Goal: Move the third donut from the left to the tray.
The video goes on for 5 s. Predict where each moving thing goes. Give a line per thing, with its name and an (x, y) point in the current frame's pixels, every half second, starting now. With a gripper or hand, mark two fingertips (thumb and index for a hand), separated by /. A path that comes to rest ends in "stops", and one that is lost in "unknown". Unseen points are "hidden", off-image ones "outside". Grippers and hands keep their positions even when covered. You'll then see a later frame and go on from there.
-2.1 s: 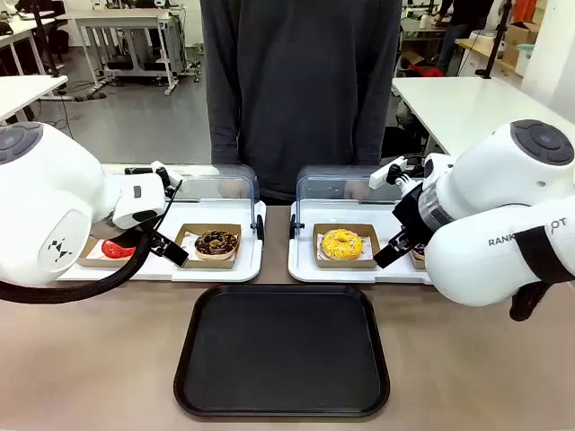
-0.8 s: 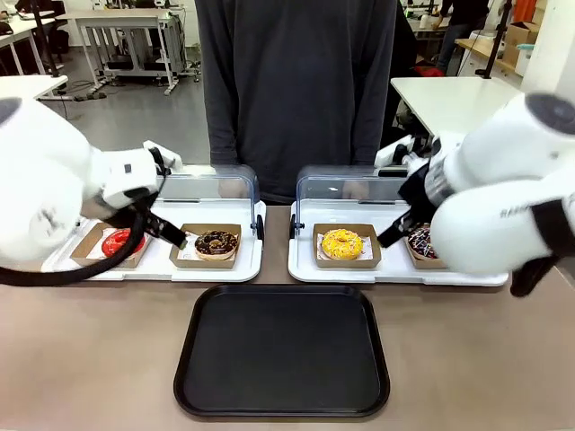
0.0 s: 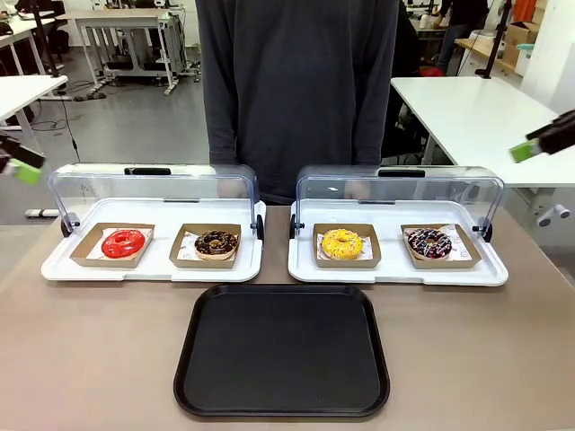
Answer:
robot's left gripper: (26, 187)/(34, 170) outside outside outside outside stops
robot's right gripper: (532, 145)/(519, 158) (573, 150)/outside outside stops

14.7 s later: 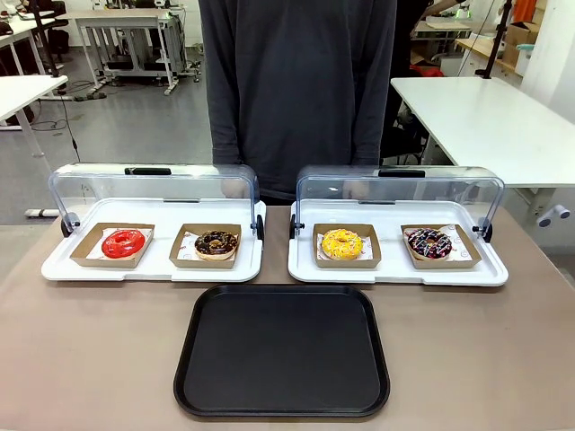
hand on the left: (243, 194)/(236, 203) (243, 194)/(236, 203) (243, 194)/(236, 203) (243, 194)/(236, 203) (243, 194)/(236, 203) (243, 194)/(236, 203) (243, 194)/(236, 203) (243, 194)/(236, 203) (242, 194)/(235, 203) (237, 194)/(230, 203) (220, 193)/(213, 203)
hand on the right: (345, 196)/(352, 204) (346, 196)/(353, 204) (346, 196)/(353, 204) (345, 196)/(352, 204) (344, 196)/(352, 204) (345, 196)/(352, 204) (344, 184)/(349, 195) (344, 147)/(342, 168) (344, 146)/(344, 171) (341, 150)/(342, 175) (339, 150)/(342, 175)

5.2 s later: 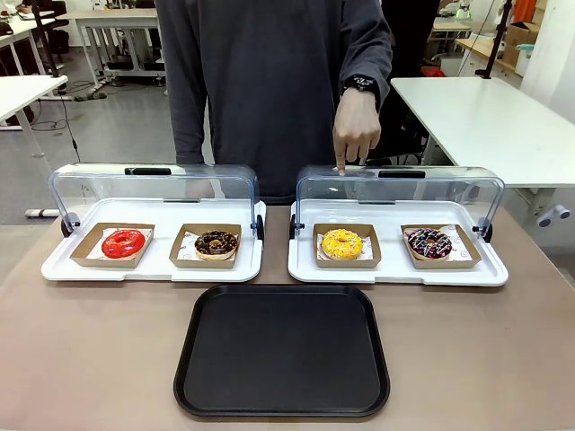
hand on the left: (211, 192)/(205, 203) (237, 193)/(230, 203) stops
robot's right gripper: outside outside (527, 131)/(530, 155) (426, 168)/(421, 204) (401, 191)/(395, 231) (401, 191)/(397, 231) (387, 216)/(387, 253) (373, 233)/(374, 269) (370, 232)/(373, 268) (368, 238)/(370, 272) (366, 253)/(366, 268)

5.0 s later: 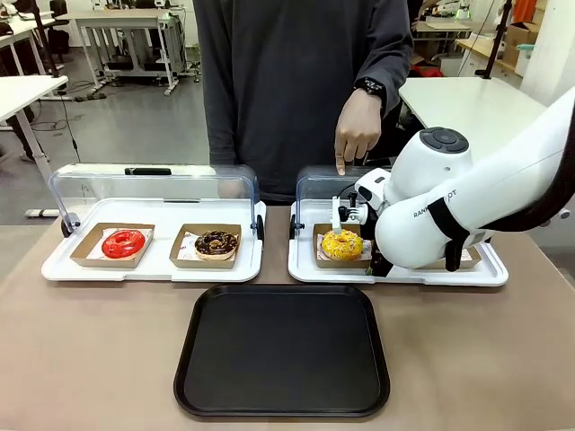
yellow sprinkled donut in cardboard box: (346, 245) (344, 244) (347, 242) (345, 242) (346, 238) (342, 230) (321, 239) (293, 279) (277, 309) (272, 329) (272, 331)
hand on the right: (339, 151)/(342, 175) (339, 151)/(342, 175) (339, 151)/(342, 175) (319, 148)/(323, 154) (349, 191)/(356, 202) (348, 194)/(354, 203) stops
robot's right gripper: (366, 253)/(366, 268) (367, 262)/(367, 264) (368, 266)/(368, 267) (367, 267)/(367, 268) (368, 258)/(368, 259) (369, 251)/(369, 252) (347, 270)/(347, 271) (322, 315)/(322, 315) (308, 344)/(308, 345) (306, 361)/(306, 362) (305, 341)/(306, 384)

